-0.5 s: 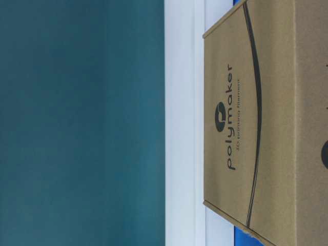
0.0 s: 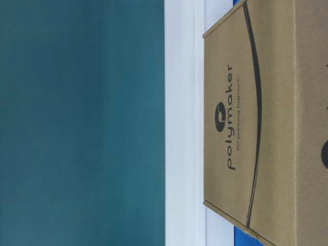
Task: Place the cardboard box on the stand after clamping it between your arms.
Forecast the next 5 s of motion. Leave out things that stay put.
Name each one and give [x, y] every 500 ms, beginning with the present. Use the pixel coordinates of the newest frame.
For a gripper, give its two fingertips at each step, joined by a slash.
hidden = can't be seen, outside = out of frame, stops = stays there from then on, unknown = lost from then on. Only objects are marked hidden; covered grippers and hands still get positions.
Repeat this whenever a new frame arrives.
brown cardboard box: [293, 122] [293, 122] [293, 122] [293, 122] [277, 121] [233, 117] [189, 113] [156, 108] [150, 104] [146, 104] [136, 104]
left gripper: outside outside outside outside [242, 234]/[243, 239] [208, 228]/[209, 234] [174, 222]/[175, 229] [149, 216]/[150, 223] [144, 212]/[145, 218] [141, 208]/[142, 214] [130, 197]/[131, 202]
right gripper: outside outside outside outside outside outside outside [157, 18]/[158, 12] [151, 24]/[152, 18] [151, 41]/[152, 36] [150, 54]/[151, 49]

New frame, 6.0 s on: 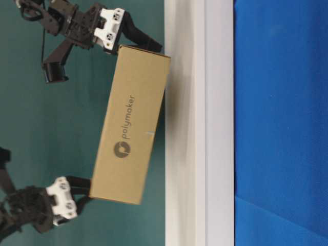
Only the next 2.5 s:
brown cardboard box: [131, 125] [145, 123] [159, 121] [163, 119] stops
left gripper: [112, 186]/[111, 191] [131, 188]/[131, 193] [150, 190]/[150, 195] [155, 188]/[156, 192] [157, 189]/[157, 194] [144, 205]/[145, 209]
right gripper: [160, 51]/[162, 47] [163, 50]/[164, 45] [165, 48]/[166, 43] [170, 48]/[171, 43] [167, 47]/[168, 42] [164, 40]/[165, 36]

